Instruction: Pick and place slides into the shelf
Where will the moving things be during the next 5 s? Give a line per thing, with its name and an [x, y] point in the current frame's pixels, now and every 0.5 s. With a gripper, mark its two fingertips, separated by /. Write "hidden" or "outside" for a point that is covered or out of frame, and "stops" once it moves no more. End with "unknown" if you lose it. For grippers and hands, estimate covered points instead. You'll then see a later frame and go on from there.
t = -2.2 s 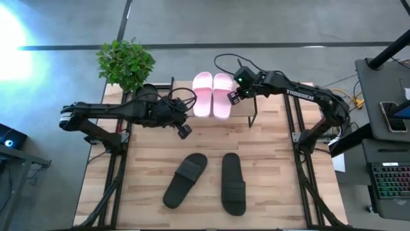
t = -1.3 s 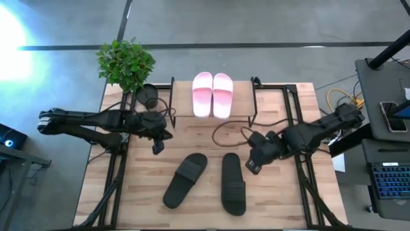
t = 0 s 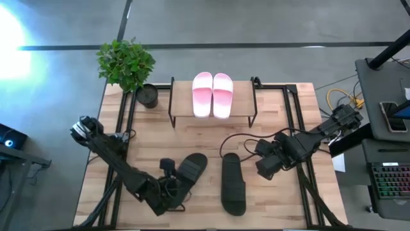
black slide sandal: [185, 180] [187, 176] [193, 156] [199, 143] [198, 149] [198, 149] [198, 149] [194, 119] stops
robot's left gripper: [183, 174]/[184, 183] [187, 166]/[188, 173] [192, 135]/[192, 135] [197, 129]/[199, 133] [192, 135]/[195, 143] [187, 180]/[188, 184] [198, 186]/[198, 186] [201, 150]/[201, 150] [191, 151]/[191, 151] [181, 140]/[181, 140] [187, 128]/[187, 128]
robot's right gripper: [265, 160]/[269, 153] [265, 160]/[270, 153] [264, 158]/[269, 151] [263, 158]/[269, 151] [263, 158]/[268, 151] [262, 157]/[267, 150] [262, 156]/[267, 149] [261, 155]/[266, 149] [261, 155]/[266, 148] [260, 152]/[265, 146] [259, 151]/[265, 145]

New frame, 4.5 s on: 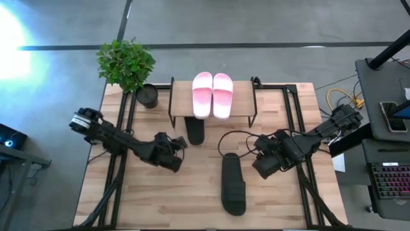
robot's left gripper: [181, 140]/[181, 140] [187, 128]/[187, 128] [184, 125]/[184, 125] [187, 120]/[187, 120] [189, 125]/[189, 125] [167, 115]/[167, 115] [165, 104]/[165, 104] [159, 102]/[159, 102] [170, 98]/[170, 98] [178, 82]/[178, 82] [187, 65]/[187, 65]
robot's right gripper: [260, 152]/[265, 146] [259, 151]/[265, 145] [259, 151]/[265, 144] [258, 149]/[264, 143] [258, 150]/[264, 144] [253, 149]/[259, 143] [242, 122]/[249, 118] [217, 76]/[221, 75] [228, 73]/[231, 72] [245, 71]/[247, 70] [258, 72]/[261, 71]

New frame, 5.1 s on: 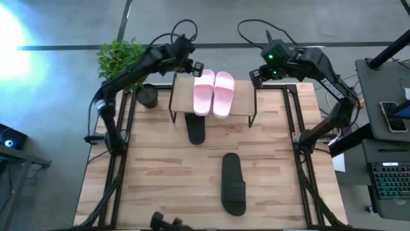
pink slide sandal: [204, 92] [204, 92] [204, 92] [203, 93] [204, 98] [204, 102] stops
robot's left gripper: [189, 64]/[189, 64] [194, 68]/[194, 68] [185, 65]/[185, 65] [185, 73]/[185, 73] [184, 82]/[184, 82] [194, 62]/[194, 62] [202, 115]/[202, 115] [209, 130]/[209, 130] [210, 131]/[210, 131] [209, 132]/[209, 132] [210, 148]/[210, 148]
robot's right gripper: [261, 73]/[263, 72] [270, 78]/[272, 77] [272, 80]/[275, 79] [270, 78]/[272, 77] [270, 78]/[273, 77] [270, 85]/[272, 84] [248, 120]/[249, 119] [235, 131]/[236, 130] [234, 127]/[235, 126] [237, 137]/[238, 136] [258, 162]/[259, 160]

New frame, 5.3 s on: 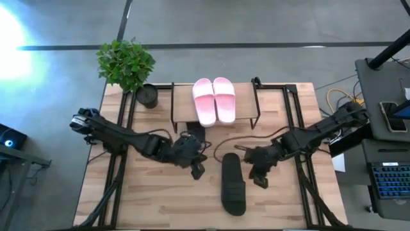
black slide sandal: [233, 184] [233, 184] [234, 188] [234, 194] [234, 198] [229, 189] [231, 177] [229, 169] stops
robot's left gripper: [207, 157]/[207, 157] [195, 165]/[197, 169] [183, 163]/[186, 168] [169, 154]/[171, 160] [162, 151]/[164, 156] [159, 155]/[161, 160] [156, 156]/[157, 162] [156, 156]/[158, 161] stops
robot's right gripper: [250, 178]/[250, 176] [244, 189]/[242, 180] [238, 196]/[236, 188] [234, 201]/[234, 194] [236, 208]/[236, 202] [219, 190]/[219, 190] [221, 168]/[221, 168] [223, 166]/[229, 168] [227, 177]/[229, 168] [233, 169]/[229, 160] [229, 167]/[226, 159]

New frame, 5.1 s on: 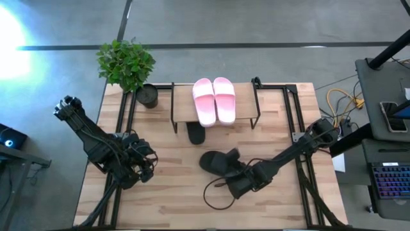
black slide sandal: [227, 168] [227, 168] [228, 164] [228, 159] [228, 155] stops
robot's left gripper: [156, 153]/[158, 158] [156, 153]/[158, 158] [156, 153]/[158, 158] [155, 151]/[157, 156] [155, 151]/[157, 156] [155, 151]/[157, 156] [156, 152]/[158, 157] [169, 153]/[169, 153] [183, 147]/[183, 147] [193, 146]/[193, 146] [192, 144]/[192, 144]
robot's right gripper: [229, 167]/[225, 160] [223, 170]/[219, 163] [221, 154]/[221, 154] [239, 142]/[239, 142] [230, 142]/[231, 140] [235, 152]/[237, 146] [241, 168]/[245, 162] [242, 186]/[242, 186] [243, 188]/[243, 188] [234, 202]/[234, 202] [229, 192]/[229, 192]

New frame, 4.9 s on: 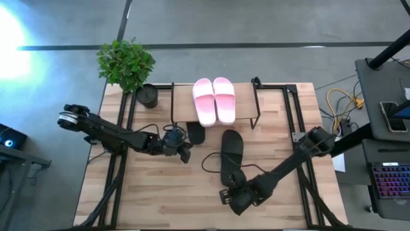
black slide sandal: [231, 158] [231, 151] [226, 123] [225, 114] stops
robot's left gripper: [193, 145]/[193, 145] [188, 138]/[188, 138] [188, 138]/[188, 138] [186, 143]/[186, 143] [181, 145]/[181, 145] [183, 144]/[183, 144] [185, 134]/[185, 134] [192, 132]/[193, 132] [178, 134]/[178, 134] [164, 140]/[164, 140] [163, 149]/[163, 149]
robot's right gripper: [229, 192]/[229, 192] [234, 179]/[234, 179] [229, 146]/[229, 146] [228, 138]/[228, 138] [230, 157]/[230, 157] [237, 154]/[237, 154] [239, 154]/[239, 154] [240, 154]/[240, 153] [230, 163]/[230, 163] [204, 147]/[204, 147] [203, 136]/[203, 136]

